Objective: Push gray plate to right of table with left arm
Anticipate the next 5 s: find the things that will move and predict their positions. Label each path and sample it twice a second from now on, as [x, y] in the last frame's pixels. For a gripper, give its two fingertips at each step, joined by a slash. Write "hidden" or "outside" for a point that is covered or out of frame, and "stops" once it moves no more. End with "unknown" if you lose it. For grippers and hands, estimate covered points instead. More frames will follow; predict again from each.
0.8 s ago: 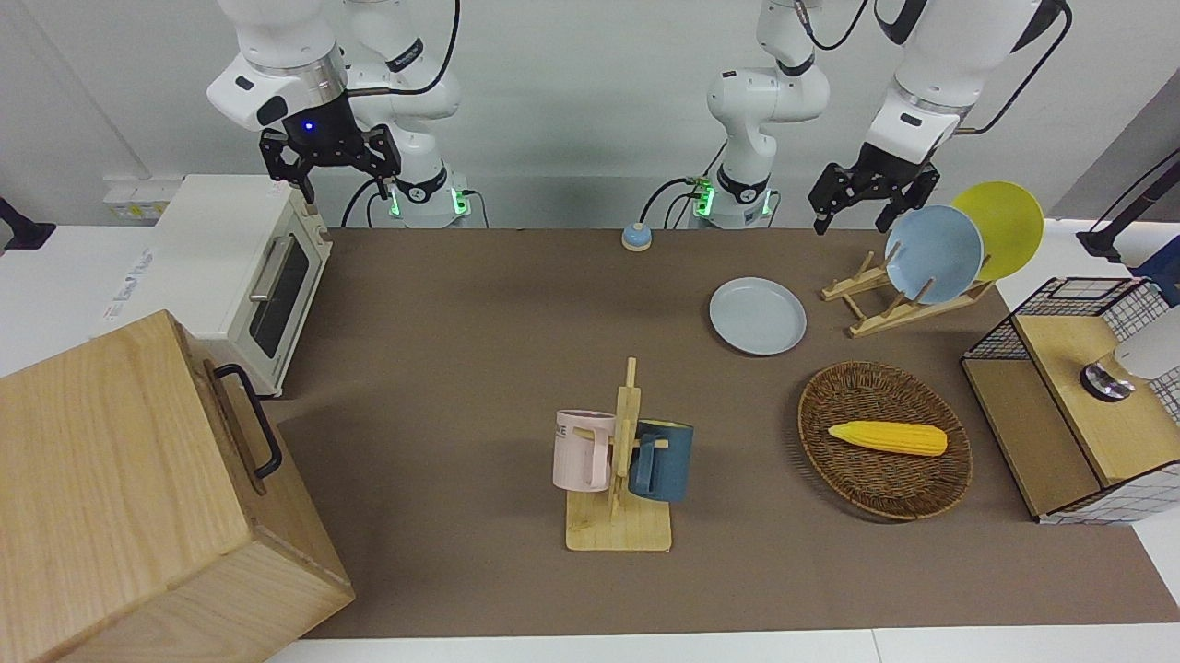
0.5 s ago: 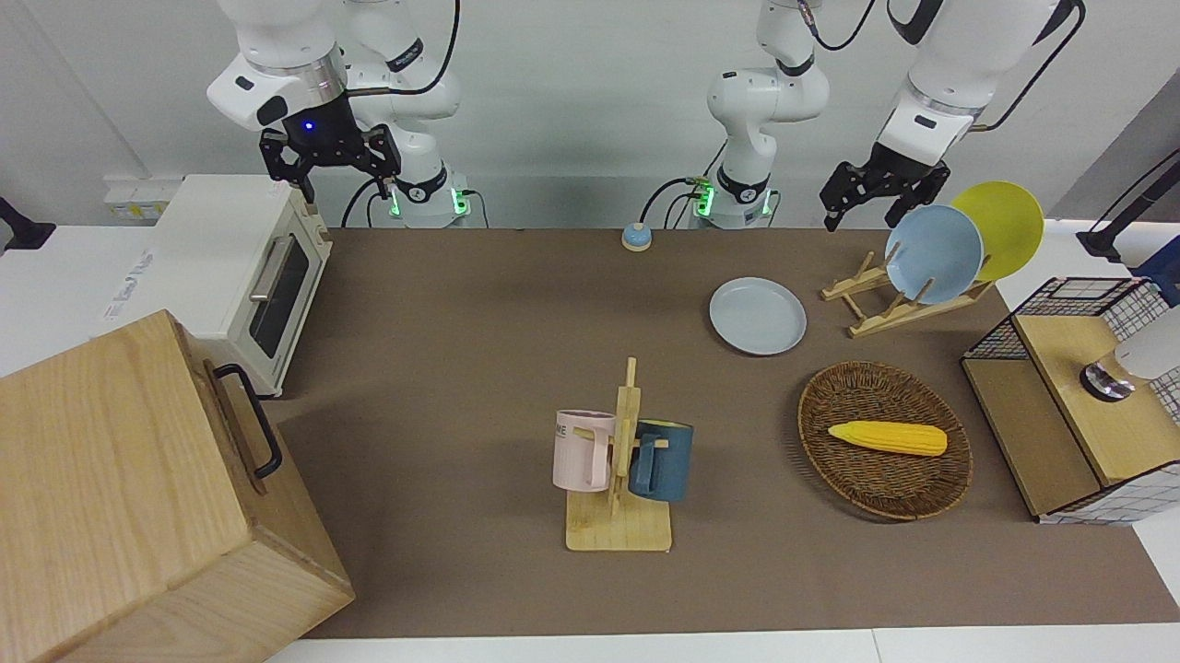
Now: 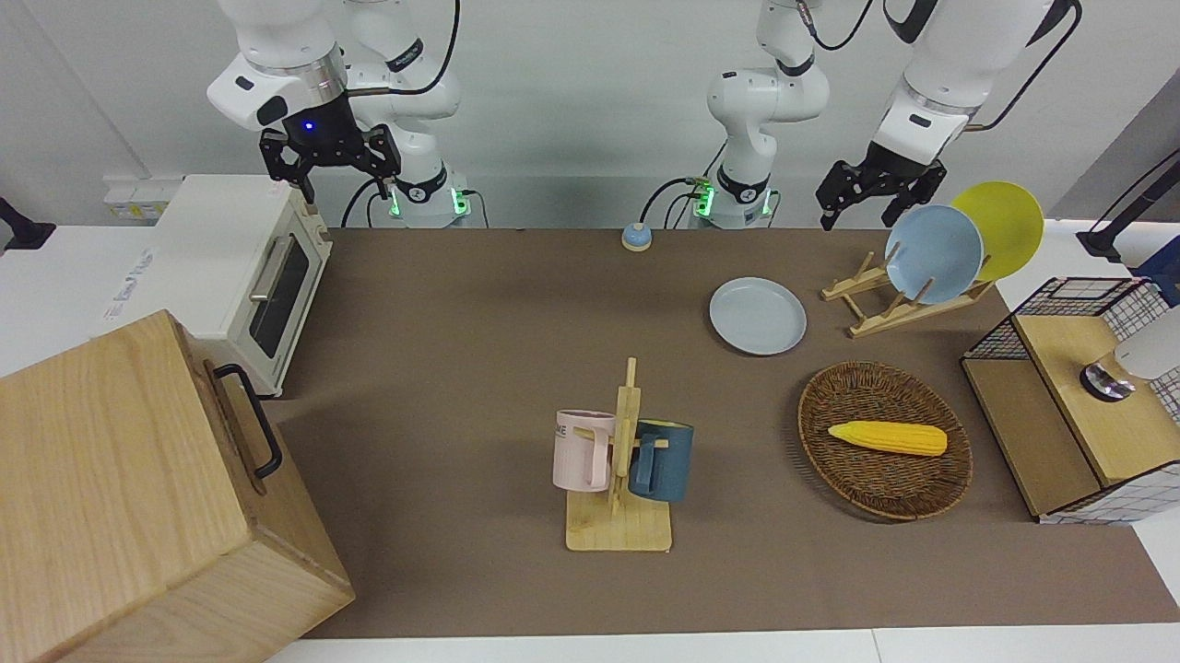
gray plate: [758, 315] [758, 315] [758, 315] [758, 315] [758, 315] [758, 315] [725, 315] [695, 318] [647, 323] [599, 328] [569, 329]
right gripper: [826, 228]/[889, 227] [822, 257]/[877, 254] [822, 281]/[870, 277] [807, 293]/[850, 288] [790, 299]/[820, 295] [784, 304]/[798, 300] [760, 307]/[770, 305] [731, 308]/[740, 307] [682, 310]/[691, 310] [633, 314]/[644, 313] [601, 317]/[621, 316]

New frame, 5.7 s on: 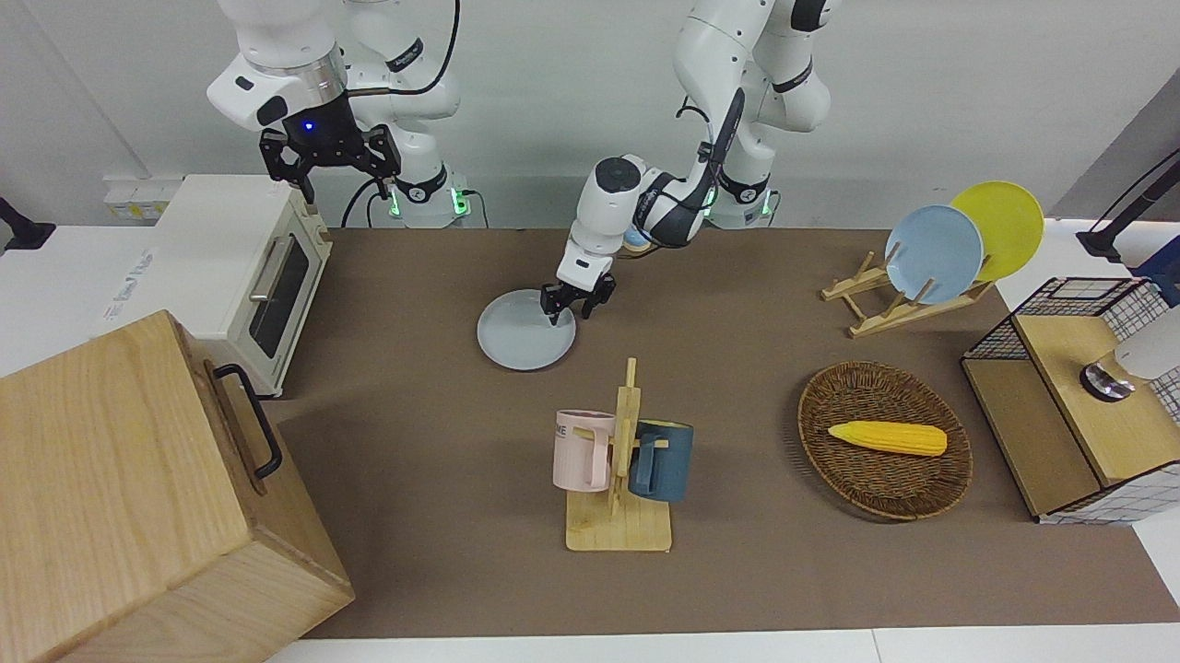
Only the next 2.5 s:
right gripper: [553, 322]/[586, 319] [562, 324]/[606, 319] [616, 328]/[666, 322] [662, 325]/[714, 319] [757, 282]/[814, 277] [820, 212]/[881, 206]

